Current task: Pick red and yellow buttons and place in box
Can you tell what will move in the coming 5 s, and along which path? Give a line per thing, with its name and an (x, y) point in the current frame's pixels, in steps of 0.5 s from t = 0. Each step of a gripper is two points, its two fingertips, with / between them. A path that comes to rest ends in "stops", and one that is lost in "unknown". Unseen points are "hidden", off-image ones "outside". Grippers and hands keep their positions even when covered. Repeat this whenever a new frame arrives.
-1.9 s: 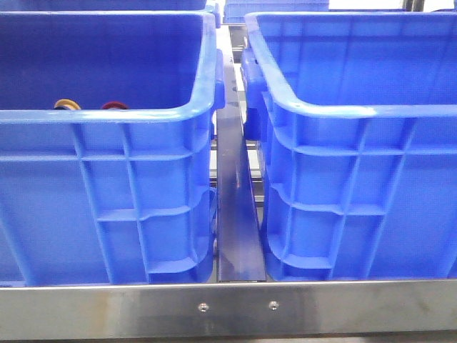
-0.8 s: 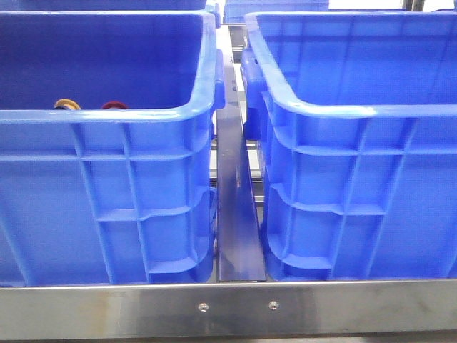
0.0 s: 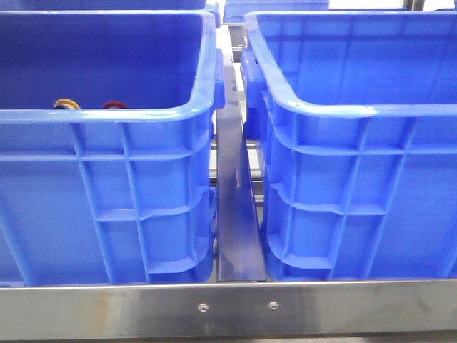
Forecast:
yellow push button: (57, 125) (57, 125) (57, 125) (57, 125) (57, 125) (40, 53) (124, 25) (206, 5) (212, 4) stops
left gripper: outside (0, 101)/(41, 94) (9, 141)/(70, 133) (34, 140)/(59, 133) (36, 139)/(61, 131) (26, 63)/(50, 61) (111, 34)/(141, 32) (197, 12)/(232, 8) (204, 10)/(239, 7) stops

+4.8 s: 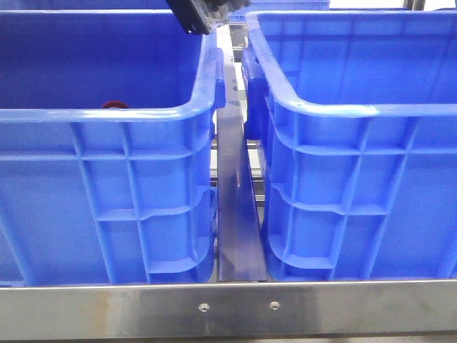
yellow push button: (212, 4) (212, 4) (212, 4) (212, 4) (272, 1) (368, 10) (400, 57) (371, 86) (368, 109) stops
left gripper: (204, 10)/(239, 7) (204, 10)/(239, 7) (204, 10)/(239, 7) (201, 10)/(238, 7) (186, 10)/(236, 6) (176, 11)/(234, 6) (177, 11)/(235, 6) (177, 10)/(235, 6) (180, 6)/(238, 2) stops
right gripper: outside outside (258, 1)/(257, 0) (252, 0)/(252, 0) outside (400, 0)/(425, 0) (390, 26)/(416, 31) (358, 64)/(386, 69) (351, 88)/(378, 92) (352, 77)/(388, 81) (353, 66)/(397, 69)

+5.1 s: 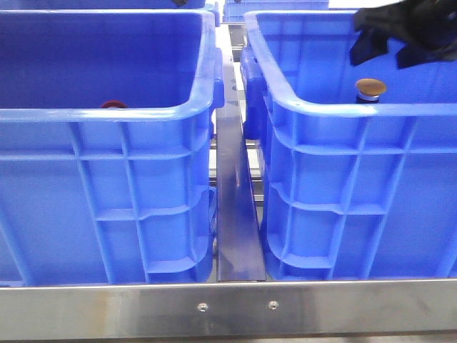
red push button: (110, 126) (110, 126) (110, 126) (110, 126) (110, 126) (110, 126) hidden (128, 54) (173, 6) (216, 11) (216, 11)
left gripper: (180, 6)/(238, 2) (180, 6)/(238, 2) (96, 21)/(166, 6) (26, 88)/(94, 76) (63, 131)/(131, 121) (83, 144)/(144, 134) (104, 137)/(131, 131) (115, 55)/(144, 55) (161, 7)/(192, 5) (207, 11)/(241, 9) (206, 11)/(241, 9)
right gripper: (353, 64)/(399, 67) outside outside outside outside outside outside outside outside outside (296, 0)/(296, 0)

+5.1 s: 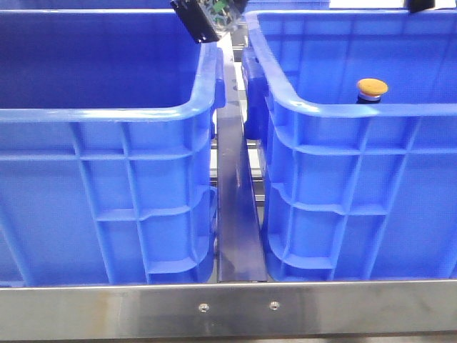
red push button: (216, 11) (217, 9) (218, 6) (303, 4) (396, 28) (443, 72) (448, 108) (446, 112) stops
left gripper: (206, 11)/(241, 9) (207, 10)/(242, 9) (203, 10)/(243, 6) (199, 12)/(251, 0) (198, 12)/(253, 0) (198, 11)/(254, 0) (199, 11)/(255, 0) (199, 11)/(255, 0) (197, 11)/(253, 0) (189, 11)/(246, 0) (180, 11)/(239, 0)
right gripper: (296, 0)/(296, 0) (261, 6)/(258, 0) (250, 0)/(250, 0) outside outside (436, 44)/(456, 49) (438, 84)/(456, 89) (427, 96)/(456, 100) (420, 99)/(456, 101) outside outside

